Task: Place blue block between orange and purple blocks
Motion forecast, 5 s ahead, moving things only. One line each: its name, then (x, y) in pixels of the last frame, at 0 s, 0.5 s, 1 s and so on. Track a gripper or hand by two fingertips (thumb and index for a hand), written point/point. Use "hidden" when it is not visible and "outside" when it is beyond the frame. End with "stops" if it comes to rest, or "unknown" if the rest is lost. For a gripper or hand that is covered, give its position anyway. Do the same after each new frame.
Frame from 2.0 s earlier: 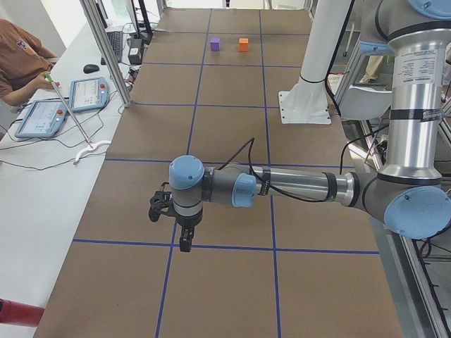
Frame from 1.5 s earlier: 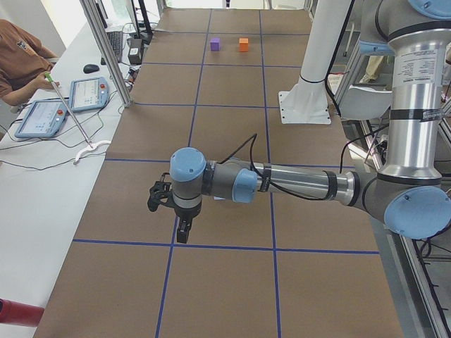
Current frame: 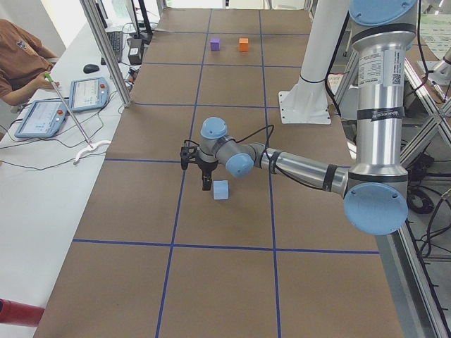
light blue block: (221, 189) (221, 189) (221, 189) (221, 189) (221, 187) (220, 170) (213, 134) (208, 103) (208, 98) (209, 99) (211, 103)
robot's left gripper: (204, 189)/(204, 171) (212, 191)/(211, 174) (217, 194)/(217, 177) (220, 198)/(219, 182) (220, 196)/(220, 184) (218, 174)/(218, 165) (207, 133)/(207, 125) (207, 104)/(207, 97) (207, 98)/(208, 92) (208, 103)/(209, 97) (209, 105)/(211, 99)

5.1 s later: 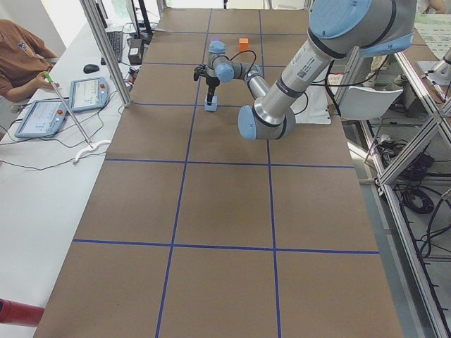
robot's left gripper: (209, 105)/(211, 99) (206, 104)/(208, 94) (192, 106)/(195, 95) (187, 125)/(193, 113) (183, 146)/(191, 133) (181, 151)/(189, 138) stops
robot's right gripper: (226, 11)/(226, 6) (219, 9)/(218, 5) (201, 9)/(202, 5) (196, 31)/(198, 25) (196, 65)/(200, 56) (200, 94)/(204, 83) (206, 102)/(209, 91) (208, 106)/(211, 95) (210, 108)/(212, 97) (210, 108)/(212, 101) (210, 96)/(211, 90)

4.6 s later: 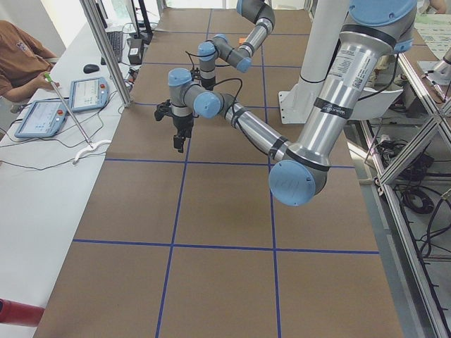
light blue block: hidden hidden (209, 44) (216, 33) (221, 27) (223, 30) (225, 33) (228, 38) (230, 43) stops
robot's right gripper: (210, 107)/(212, 100) (209, 88)/(211, 82) (209, 52)/(210, 46) (216, 33)/(215, 27) (225, 28)/(224, 23) (226, 31)/(225, 27) (225, 35)/(225, 31) (228, 41)/(228, 36) (230, 45)/(229, 41) stops

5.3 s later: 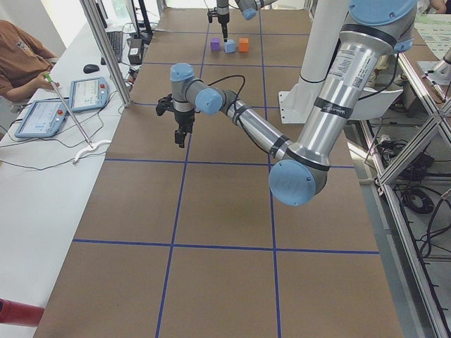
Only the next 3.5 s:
hand on the right: outside outside outside (90, 32)/(95, 31) (98, 33)/(104, 32) (107, 33)/(114, 32) (111, 33)/(118, 32) (111, 33)/(118, 32)
robot's left gripper: (182, 147)/(190, 134) (179, 158)/(189, 144) (185, 207)/(196, 187) (197, 241)/(206, 218) (205, 235)/(212, 211) (211, 238)/(216, 214) stops
robot's right gripper: (226, 43)/(225, 36) (219, 21)/(218, 15) (225, 6)/(224, 0) (230, 6)/(229, 1) stops

